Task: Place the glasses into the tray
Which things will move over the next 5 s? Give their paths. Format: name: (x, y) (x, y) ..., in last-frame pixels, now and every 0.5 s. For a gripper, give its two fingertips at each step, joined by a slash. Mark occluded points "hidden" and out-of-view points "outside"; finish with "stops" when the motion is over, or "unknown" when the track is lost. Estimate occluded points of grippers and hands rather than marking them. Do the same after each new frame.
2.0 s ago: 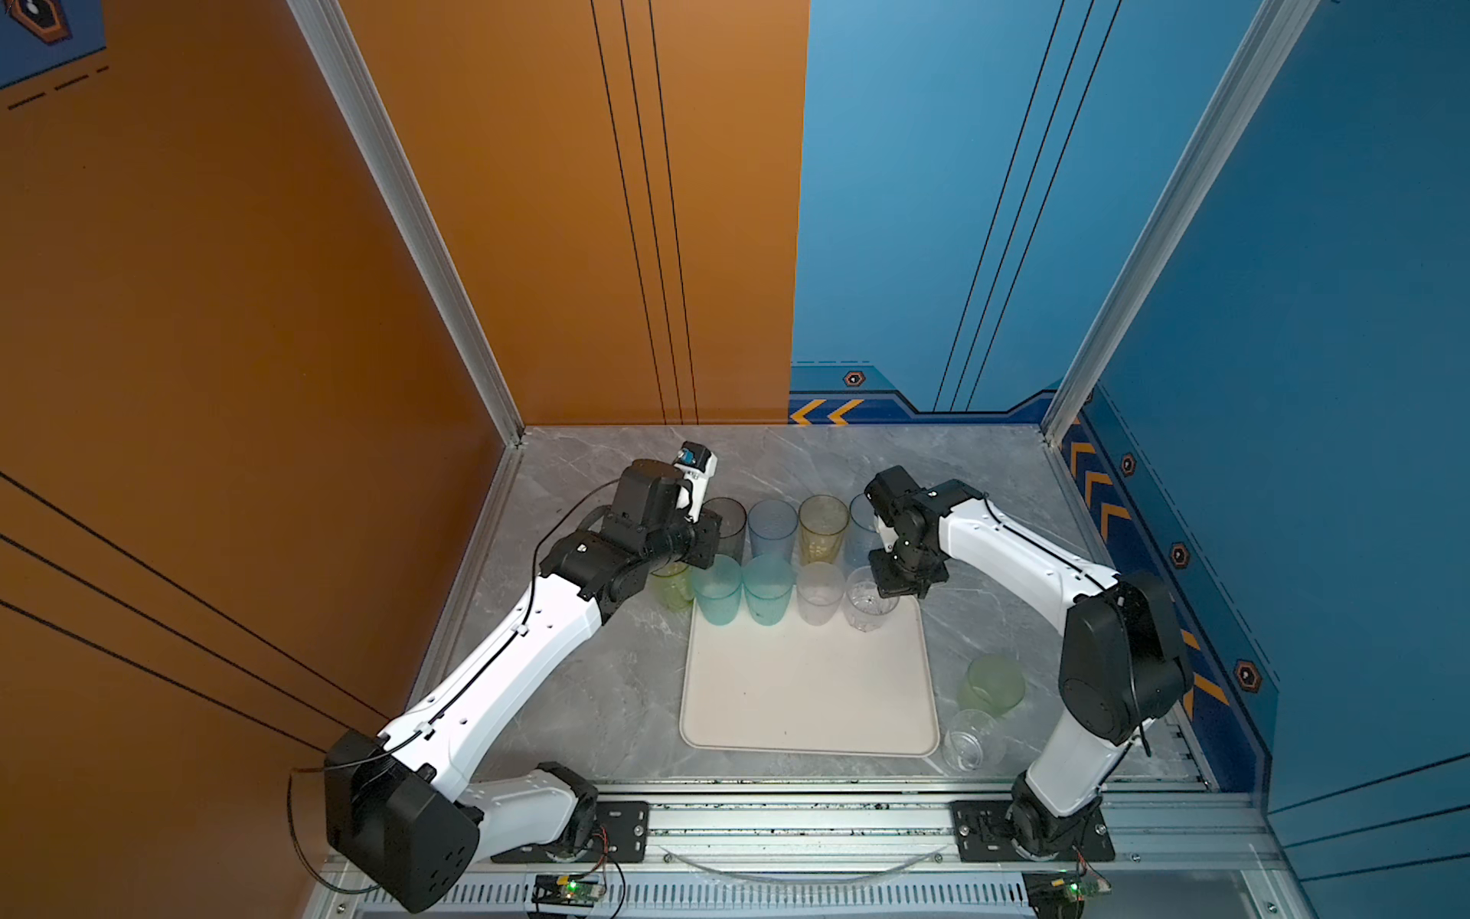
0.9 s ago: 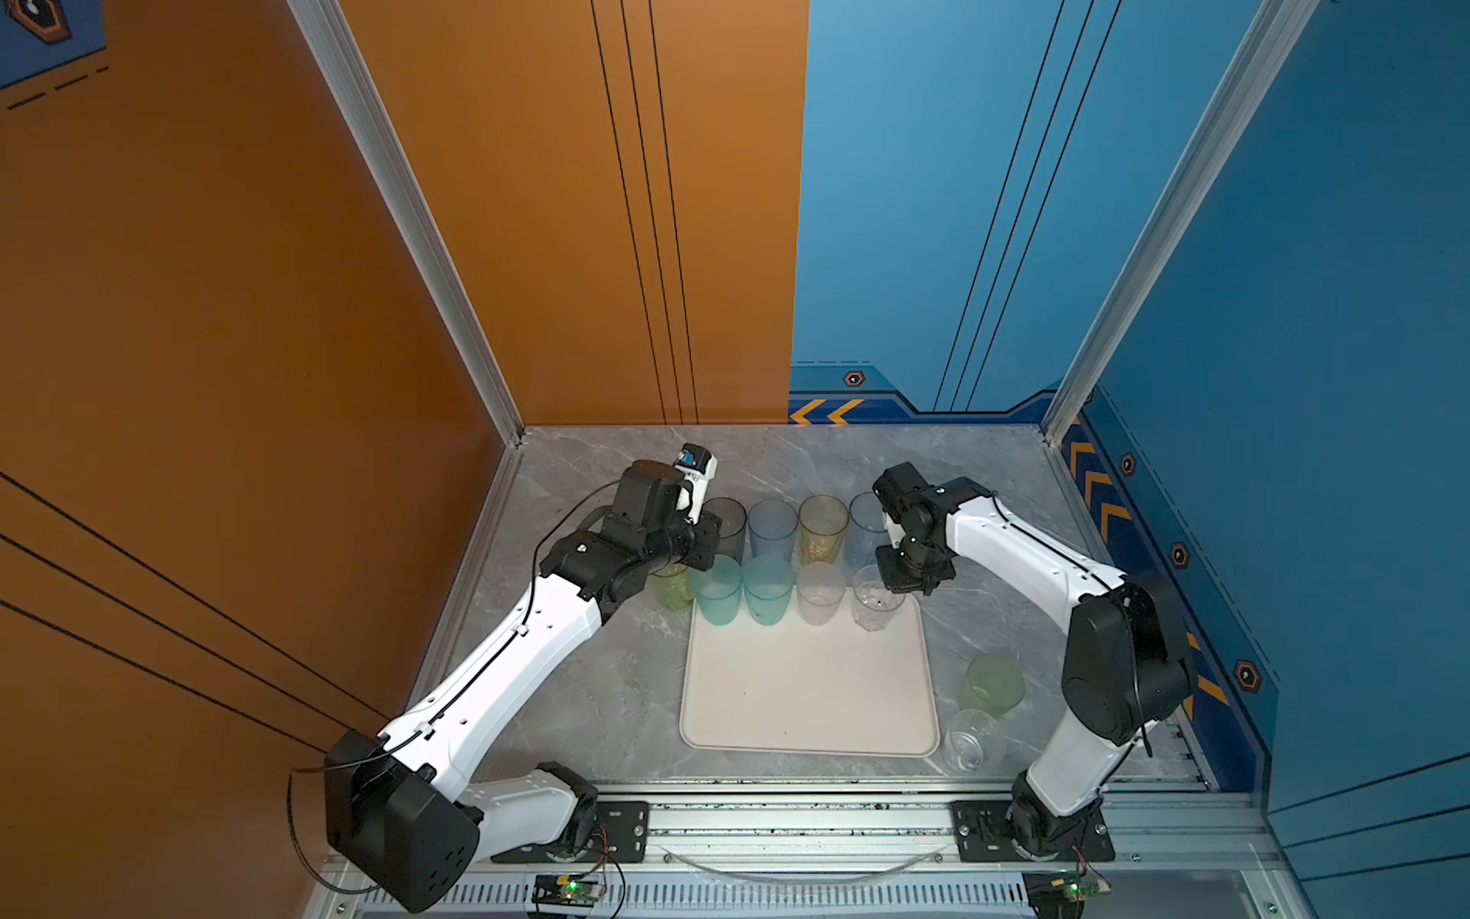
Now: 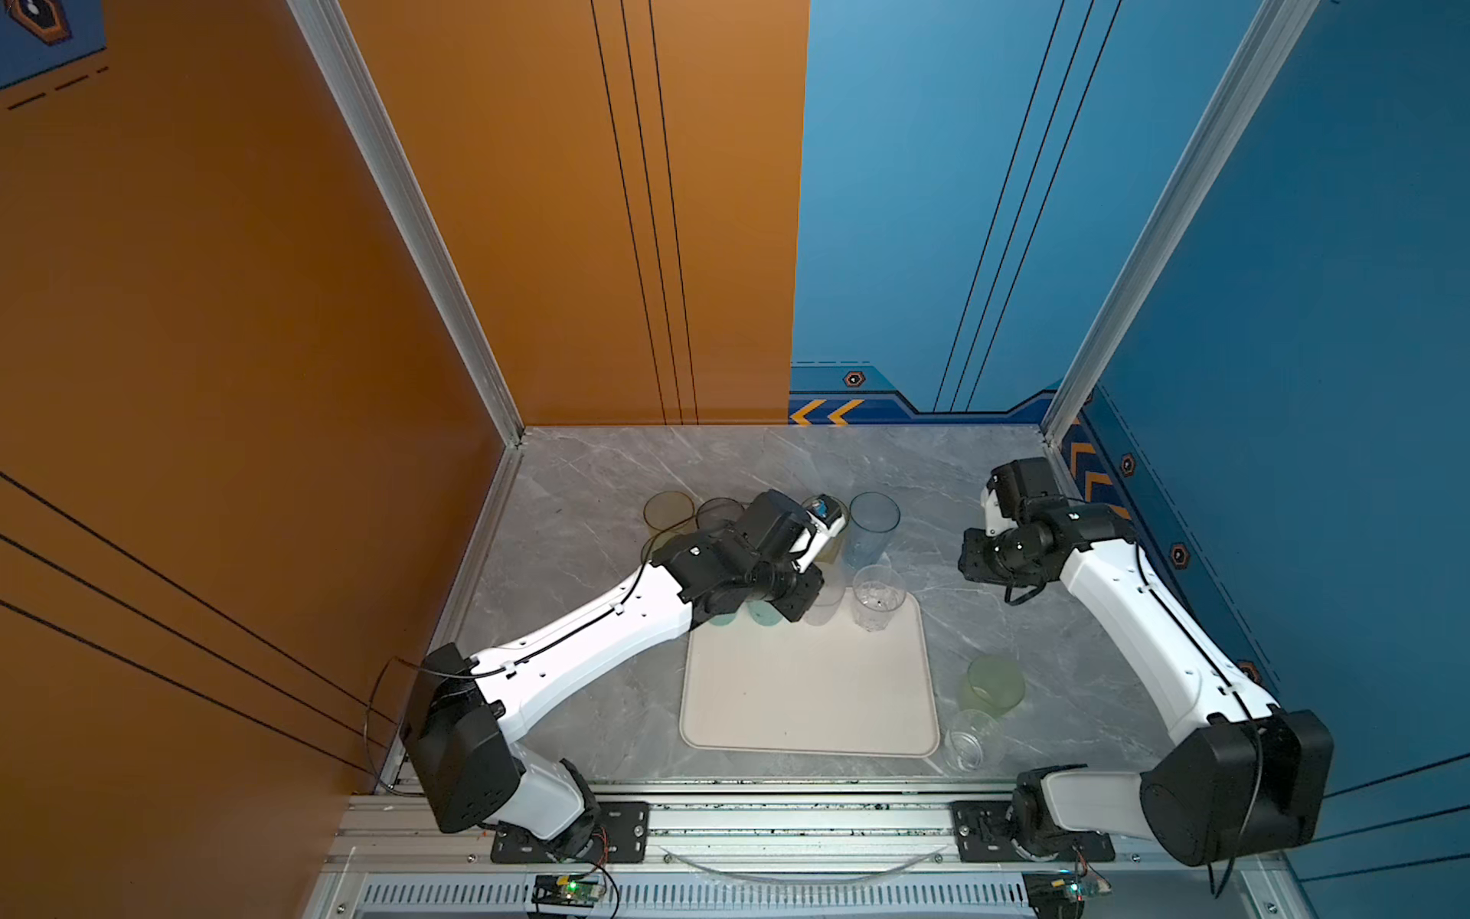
robot's left gripper: (810, 574)/(821, 583) (888, 659)/(896, 672) (936, 695)/(944, 706) (939, 690)/(947, 702) (934, 696)/(943, 709) (954, 706)/(963, 718) (958, 713)/(967, 726) stops
robot's right gripper: (962, 566)/(985, 569) (978, 546)/(999, 553) (999, 545)/(1019, 554) stops

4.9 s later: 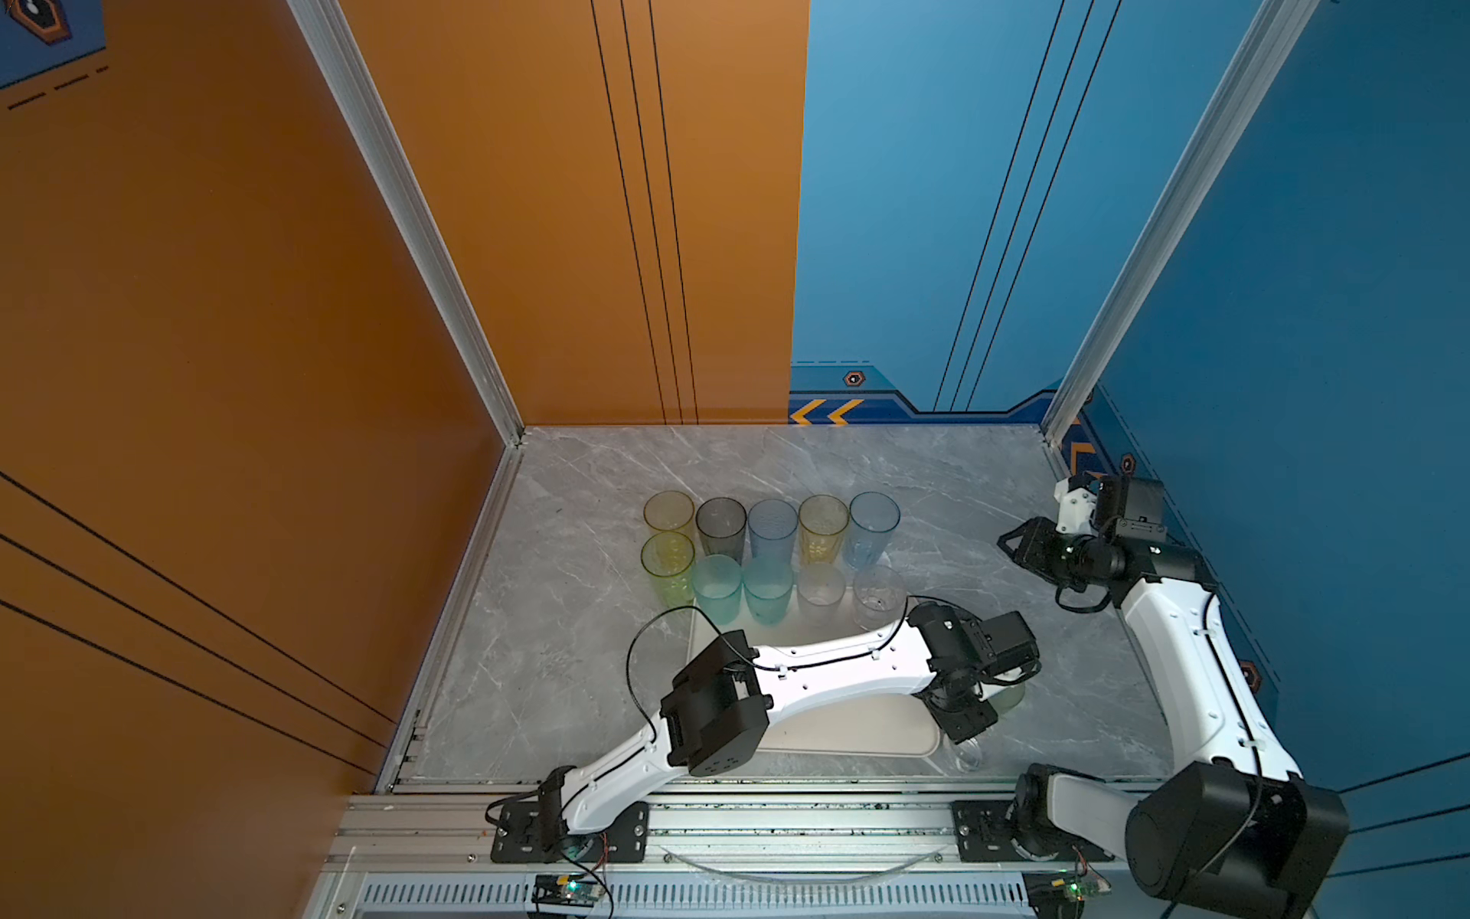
small clear glass: (967, 742) (950, 745) (930, 721) (899, 676) (886, 649) stops
robot's left gripper: (958, 720)/(962, 726) (952, 721)/(953, 723) (929, 694)/(929, 695) (881, 648)/(882, 649) (871, 627)/(871, 628) (872, 624)/(872, 625) (870, 622)/(873, 626) (867, 622)/(871, 627) (866, 620)/(872, 628) (869, 616)/(875, 624) (873, 606)/(879, 613)

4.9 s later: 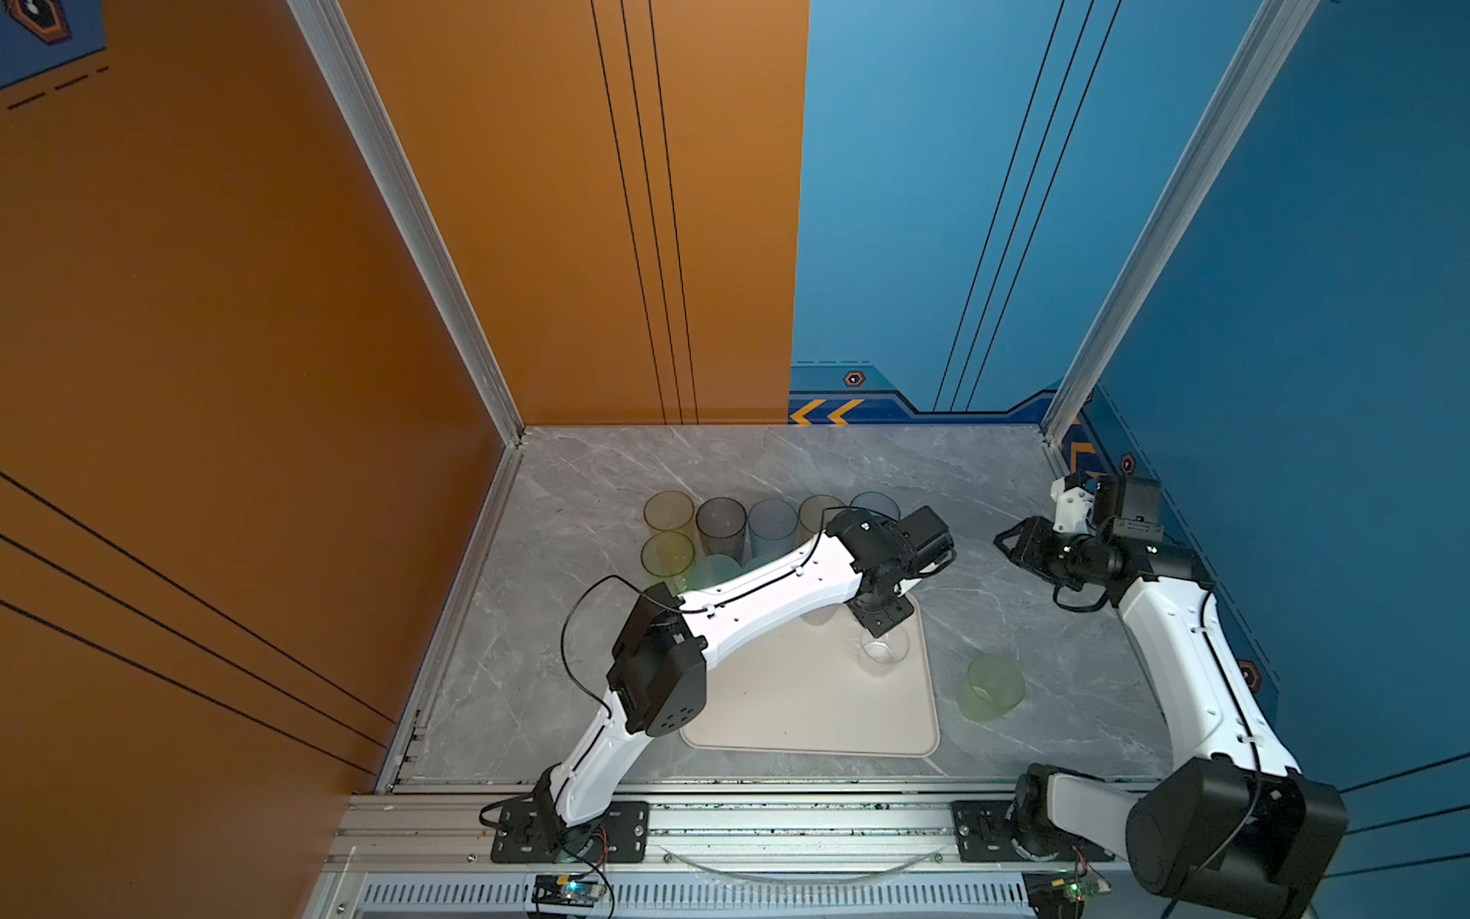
short green glass: (990, 687) (990, 687) (990, 687) (990, 687) (990, 687) (990, 687) (990, 687) (986, 693) (985, 694) (975, 687) (916, 649)
robot's left gripper: (870, 607)/(876, 614) (898, 613)/(904, 621) (947, 629)/(954, 637) (969, 652)/(978, 663) (975, 659)/(984, 671) (974, 661)/(984, 674) (973, 661)/(983, 672) (975, 668)/(976, 670) (975, 668)/(976, 669) (964, 660)/(965, 662) (905, 624)/(907, 626)
robot's right gripper: (998, 541)/(1017, 551) (997, 544)/(1016, 554) (1001, 545)/(1021, 555) (1011, 545)/(1032, 557) (1029, 547)/(1052, 561) stops

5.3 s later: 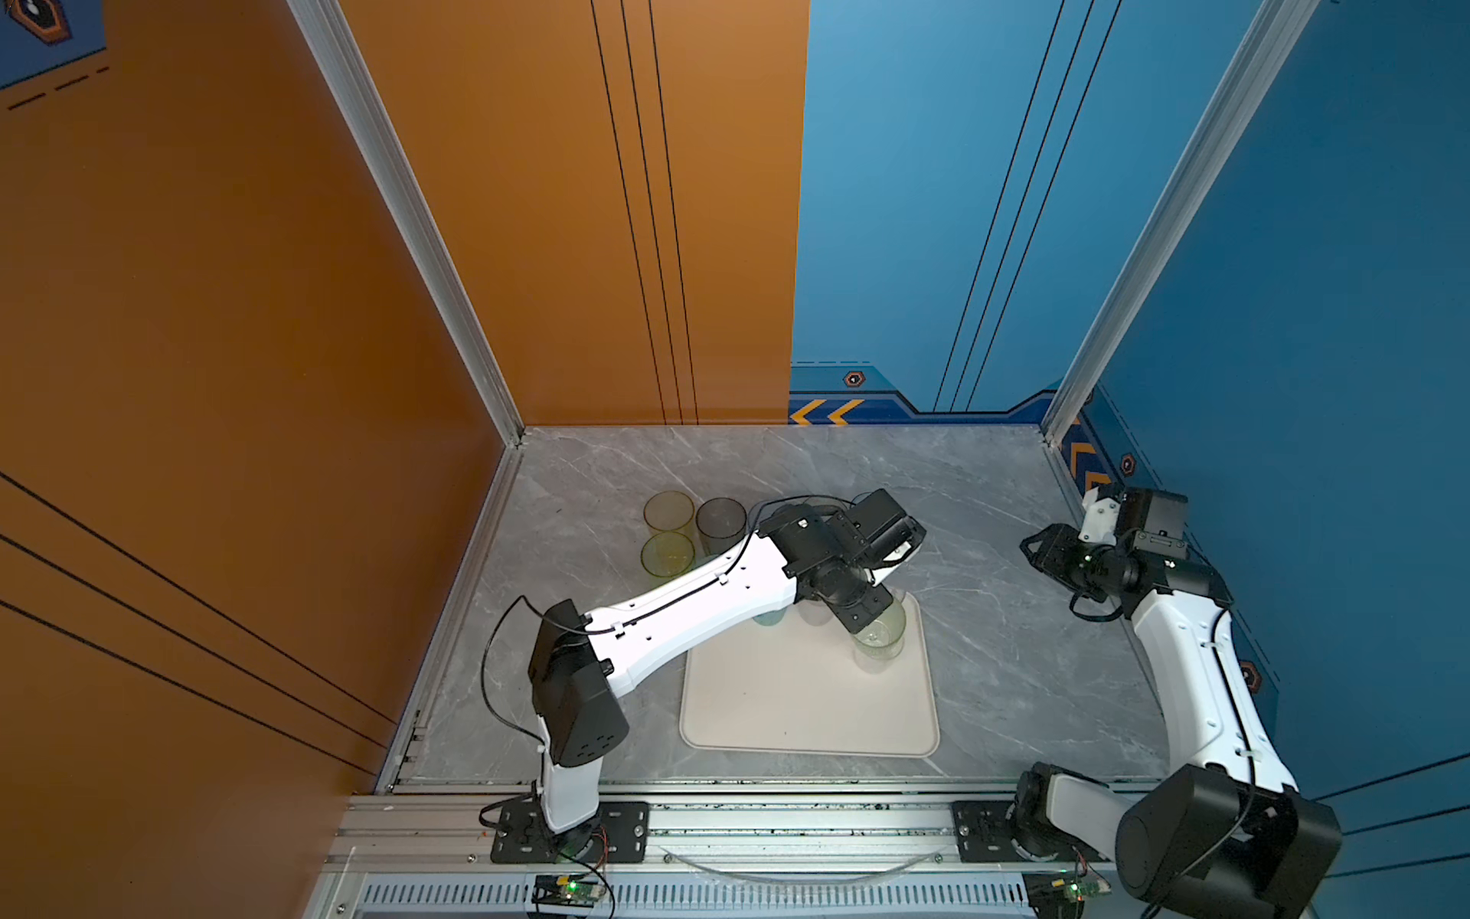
short green glass: (875, 623) (843, 624) (827, 630) stops
robot's left gripper: (862, 599)/(863, 601) (821, 603)/(823, 604) (810, 608)/(811, 609) (818, 613)/(820, 615) (814, 614)/(815, 616) (812, 613)/(814, 615) (810, 615)/(815, 620) (804, 617)/(811, 623) (809, 594)/(816, 600) (713, 525)/(722, 529) (621, 546)/(633, 546)
robot's right gripper: (1025, 545)/(1048, 560) (1022, 545)/(1044, 559) (1019, 545)/(1042, 559) (1017, 545)/(1040, 559) (1017, 545)/(1040, 559) (1015, 546)/(1038, 559) (1010, 546)/(1033, 559) (1002, 549)/(1025, 561) (992, 545)/(1016, 556) (954, 549)/(979, 556) (923, 517)/(946, 520)

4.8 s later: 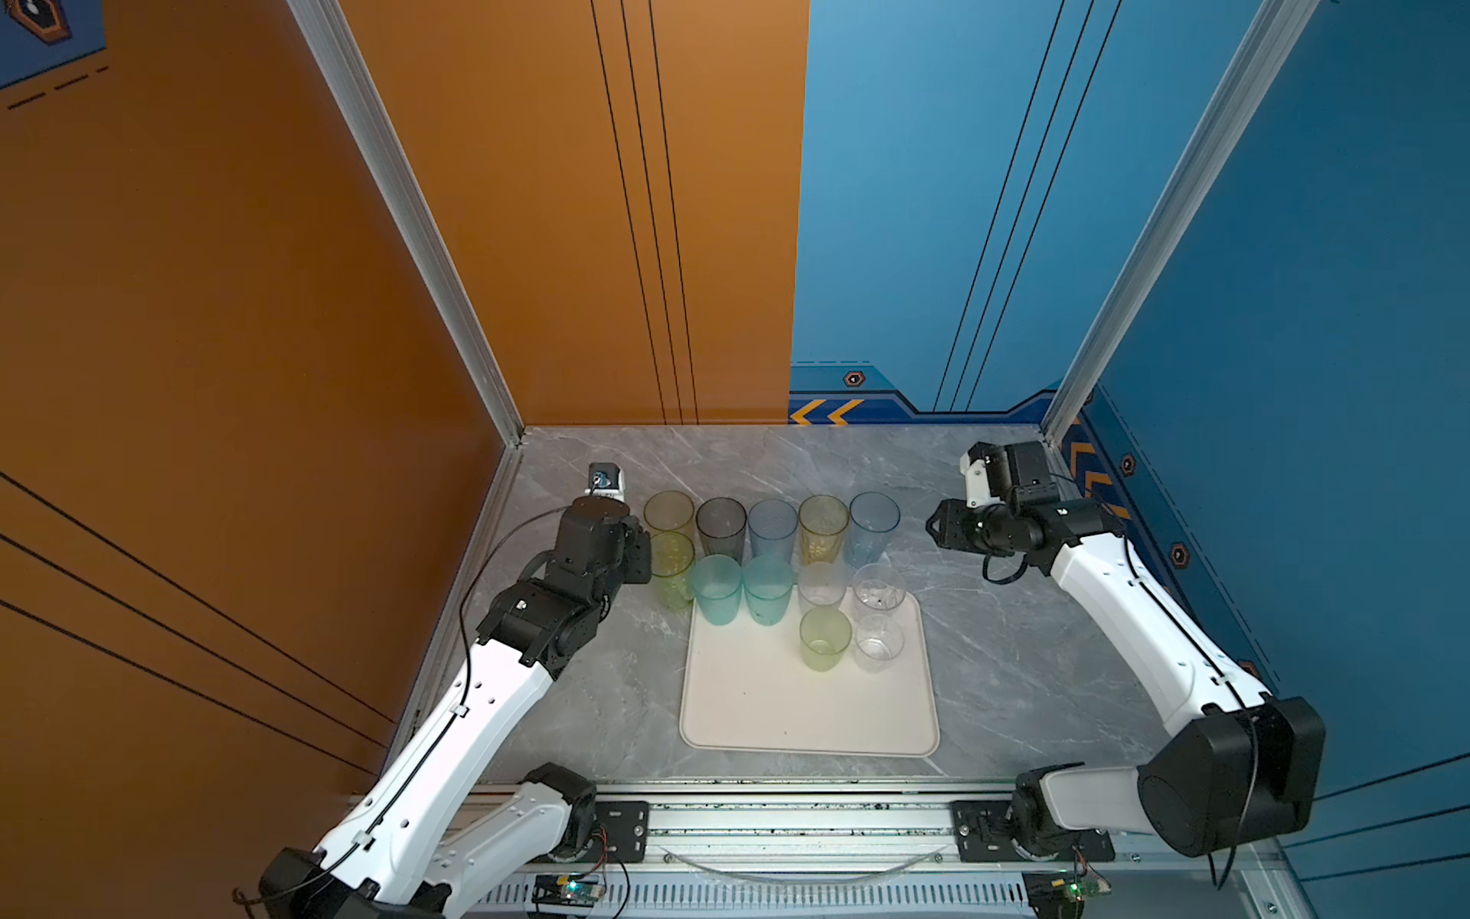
tall blue glass: (871, 528) (871, 528) (871, 528) (871, 528) (871, 528) (870, 527) (859, 533) (813, 566) (767, 599) (726, 627) (703, 639)
robot's right gripper: (930, 526)/(956, 530) (918, 514)/(936, 516) (904, 501)/(917, 502) (899, 505)/(911, 505) (895, 509)/(906, 509) (891, 513)/(898, 513) (900, 512)/(901, 511) (937, 484)/(938, 484) (837, 505)/(837, 504) (739, 604)/(739, 603) (717, 609)/(717, 608)

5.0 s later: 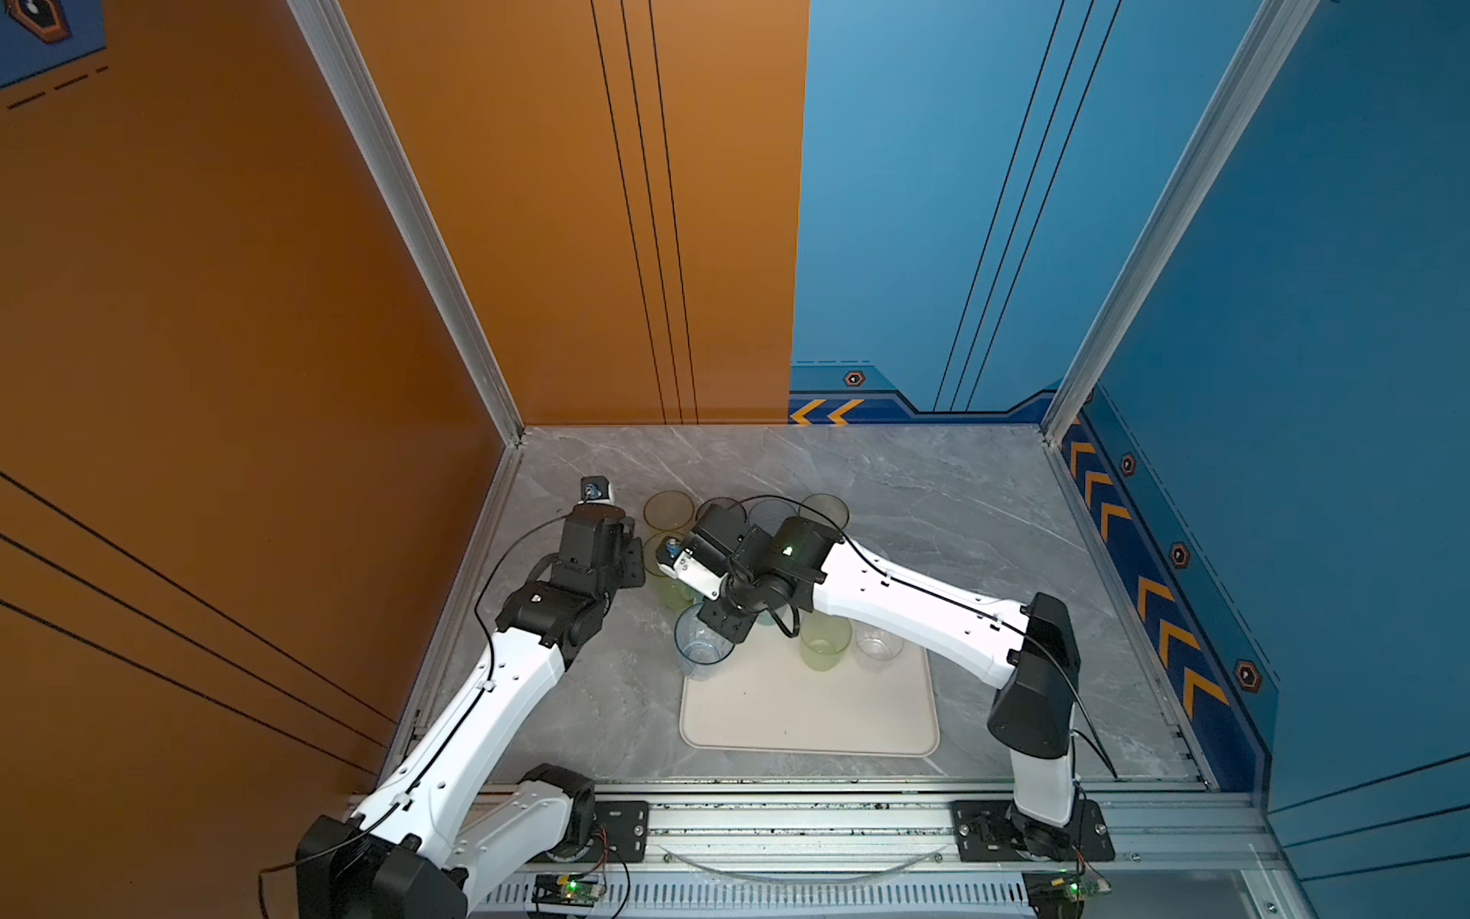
robot's right gripper: (717, 609)/(717, 608) (719, 610)/(720, 610) (721, 607)/(722, 606) (720, 607)/(723, 604) (720, 609)/(727, 598) (719, 608)/(726, 597) (731, 581)/(739, 569) (801, 520)/(812, 513) (852, 492)/(860, 490) stops

